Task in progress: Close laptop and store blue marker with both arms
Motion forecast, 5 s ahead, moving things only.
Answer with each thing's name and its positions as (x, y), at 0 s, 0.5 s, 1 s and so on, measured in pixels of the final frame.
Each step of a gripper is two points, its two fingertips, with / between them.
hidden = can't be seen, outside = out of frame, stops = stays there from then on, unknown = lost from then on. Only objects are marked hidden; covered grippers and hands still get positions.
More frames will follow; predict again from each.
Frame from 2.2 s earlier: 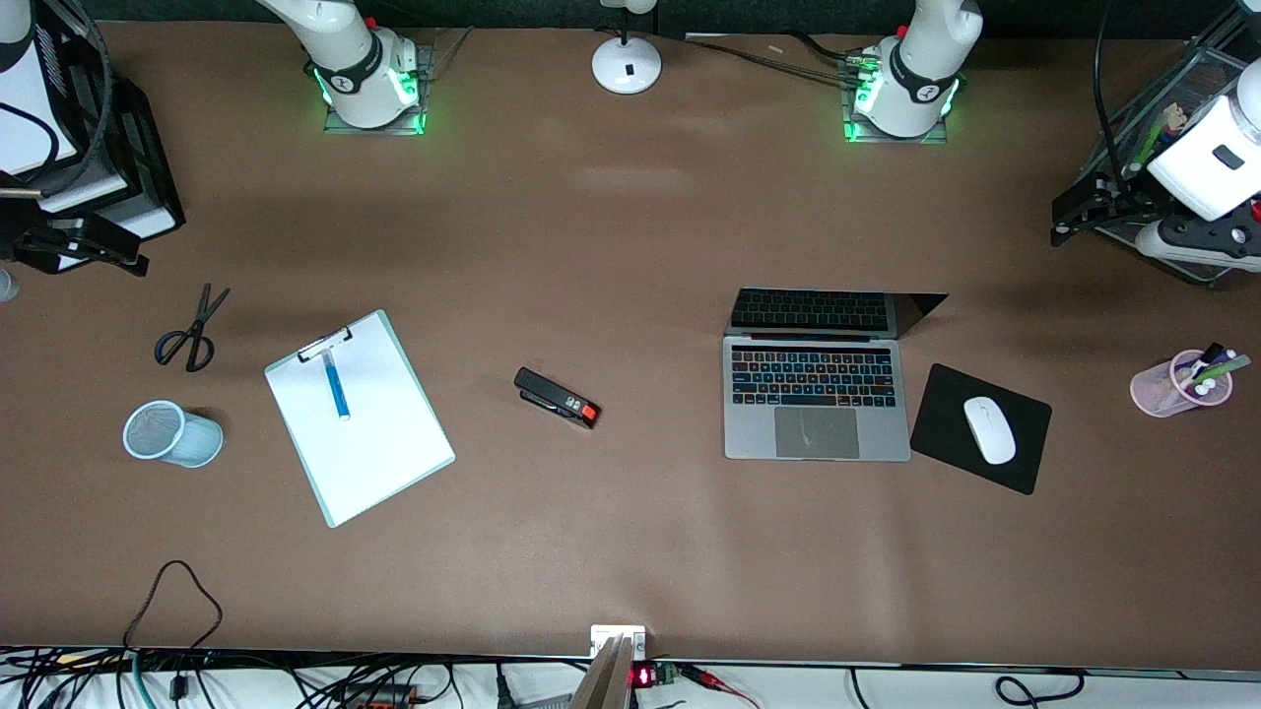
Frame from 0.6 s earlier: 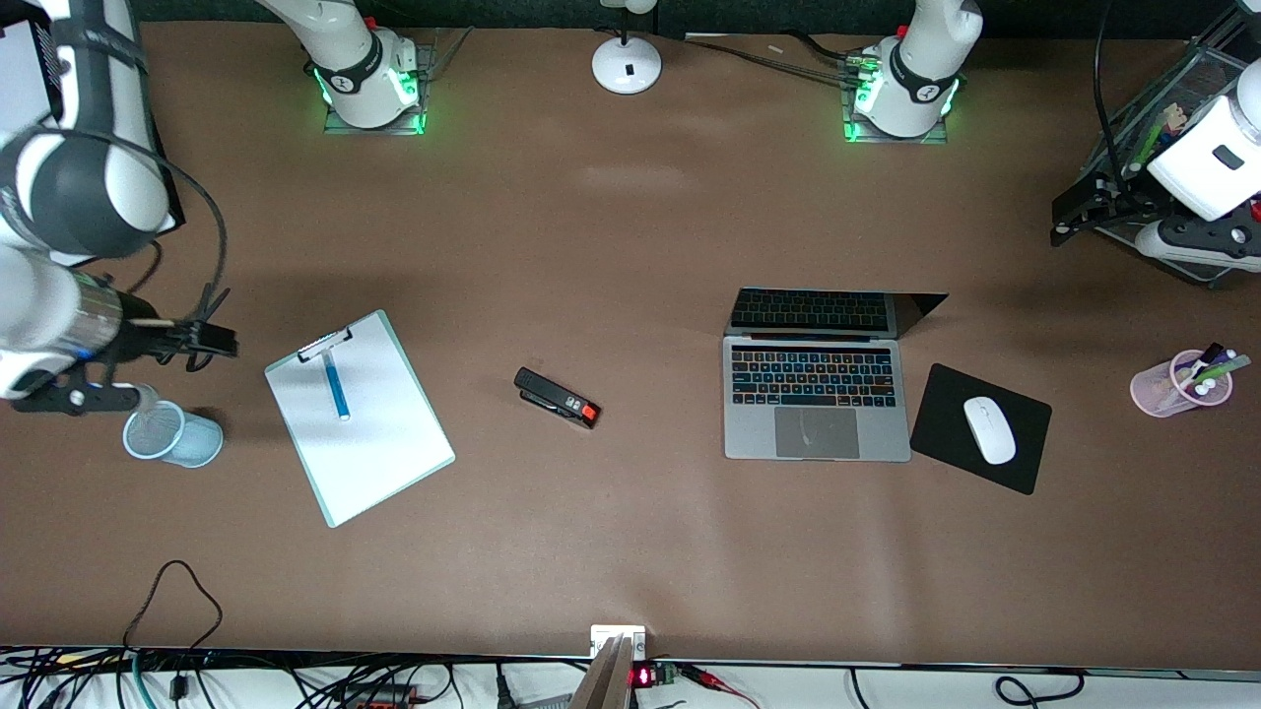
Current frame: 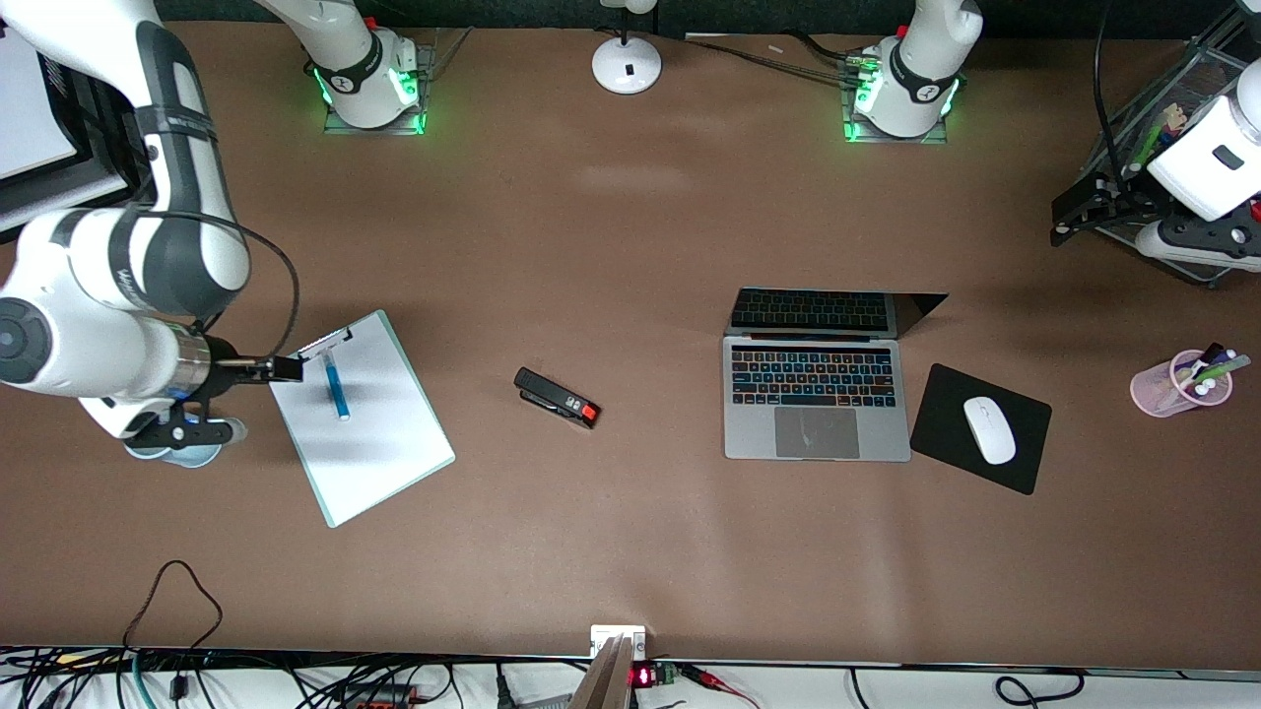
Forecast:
robot's left gripper: (1053, 241)/(1134, 251) (1053, 241)/(1134, 251) (1053, 241)/(1134, 251) (1053, 241)/(1134, 251) (1053, 241)/(1134, 251) (1053, 241)/(1134, 251) (1052, 242)/(1132, 252) (1033, 256)/(1108, 266) (1032, 278)/(1084, 285) (1046, 268)/(1047, 268) (999, 241)/(1000, 241)
robot's right gripper: (238, 379)/(298, 377) (266, 389)/(325, 385) (286, 404)/(342, 395) (287, 410)/(343, 399) (292, 414)/(348, 402) (300, 413)/(354, 402) (308, 413)/(362, 401) (313, 422)/(366, 408) (310, 424)/(361, 409) (314, 420)/(361, 406) (322, 414)/(359, 403)

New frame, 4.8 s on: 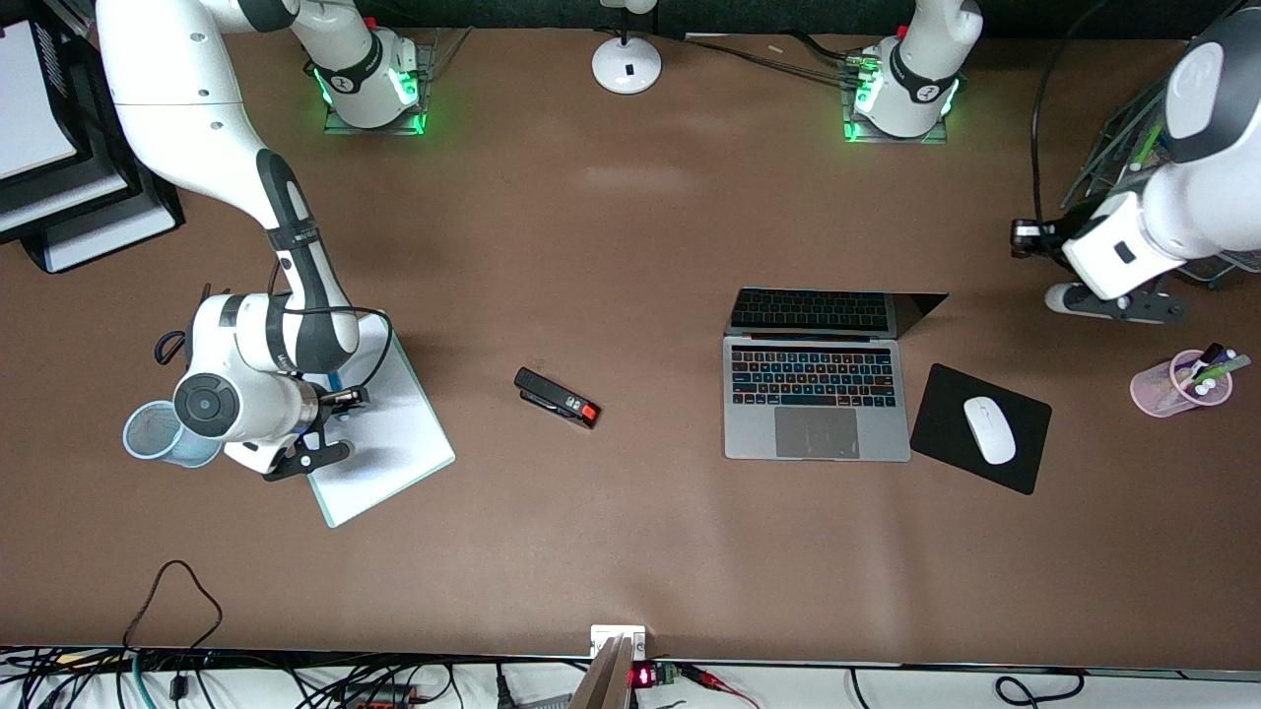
blue marker: (335, 382) (335, 382) (335, 382) (335, 382) (332, 387) (299, 402) (140, 418) (101, 419) (79, 407) (102, 405) (123, 406)
robot's left gripper: (1014, 251)/(1014, 251) (942, 217)/(943, 217) (894, 239)/(895, 239) (857, 280)/(858, 281) (843, 298)/(844, 298) (836, 325)/(836, 325) (829, 356)/(829, 357) (825, 381)/(826, 381) (822, 409)/(822, 409) (818, 430)/(819, 430) (815, 440)/(815, 440)
robot's right gripper: (321, 415)/(359, 404) (327, 412)/(356, 403) (330, 411)/(356, 403) (330, 411)/(346, 407) (334, 413)/(344, 410) (296, 439)/(307, 436) (211, 438)/(223, 433) (99, 430)/(110, 420) (74, 410)/(83, 398) (87, 397)/(96, 386) (122, 408)/(129, 397)

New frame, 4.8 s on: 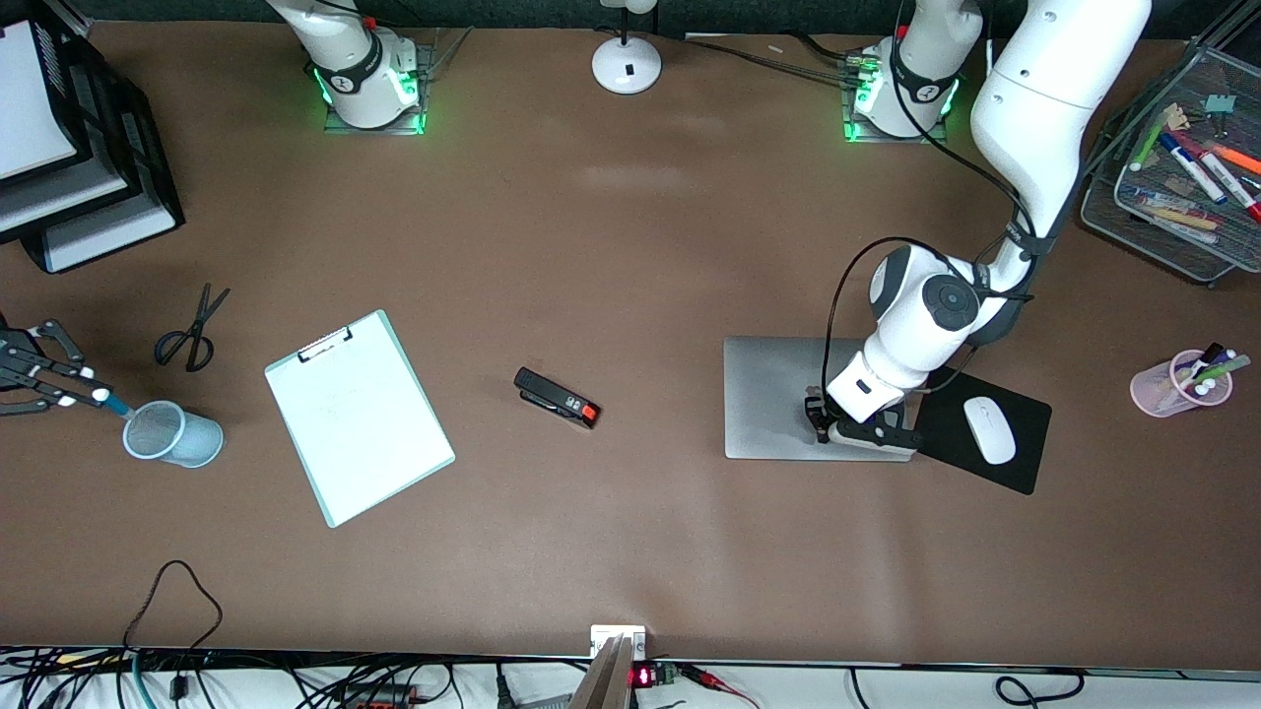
blue marker: (116, 404) (135, 412) (151, 419) (154, 423) (156, 427) (169, 429) (177, 429) stops
robot's left gripper: (816, 438)/(817, 438) (814, 444)/(814, 444) (812, 446)/(814, 446) (822, 447)/(824, 448) (855, 406)/(858, 406) (868, 374)/(903, 380) (883, 341)/(950, 354) (940, 301)/(1014, 316) (1036, 282)/(1110, 306) (1034, 261)/(1112, 279) (1034, 261)/(1112, 269)
robot's right gripper: (110, 406)/(118, 394) (136, 412)/(143, 401) (145, 416)/(151, 406) (149, 419)/(156, 409) (142, 428)/(149, 418) (162, 430)/(168, 421) (170, 429)/(176, 420) (156, 437)/(174, 409) (104, 431)/(135, 373) (84, 410)/(114, 346) (116, 414)/(146, 348)

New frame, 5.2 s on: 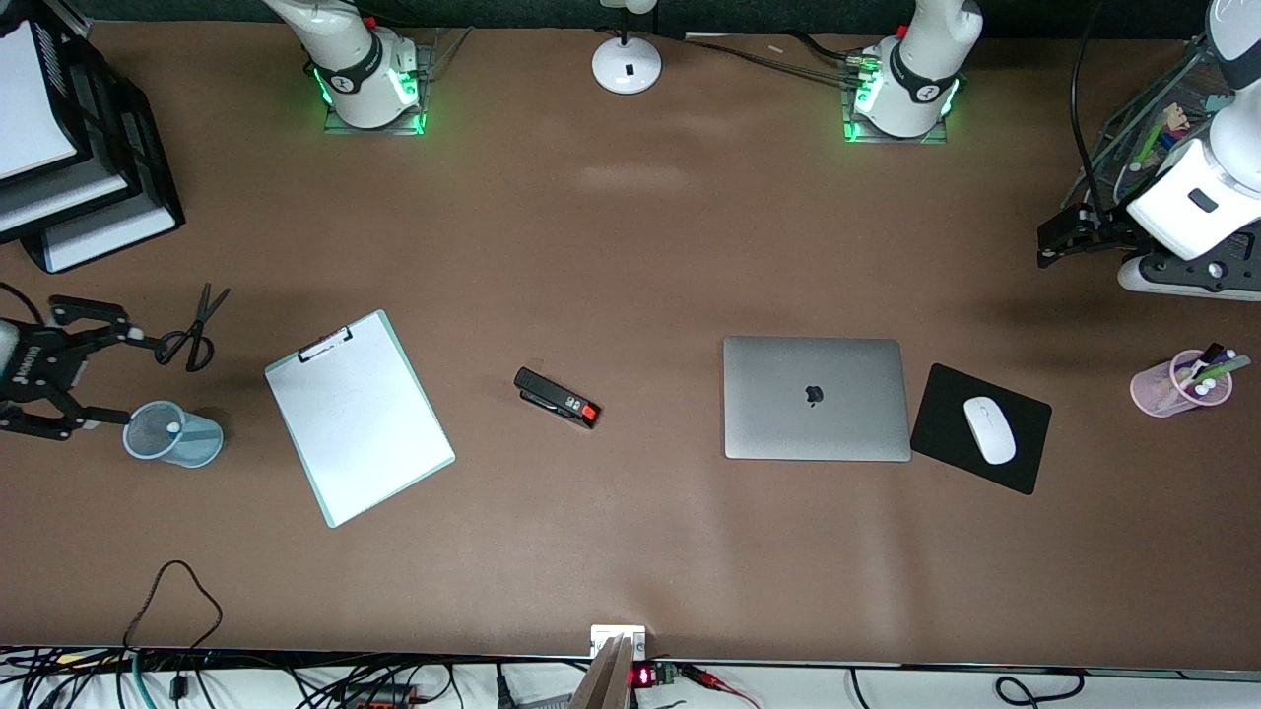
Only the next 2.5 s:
robot's right gripper: (136, 416)/(169, 350) (190, 380)/(239, 336) (199, 341)/(265, 325) (106, 292)/(180, 295) (42, 260)/(116, 267) (58, 251)/(130, 256)

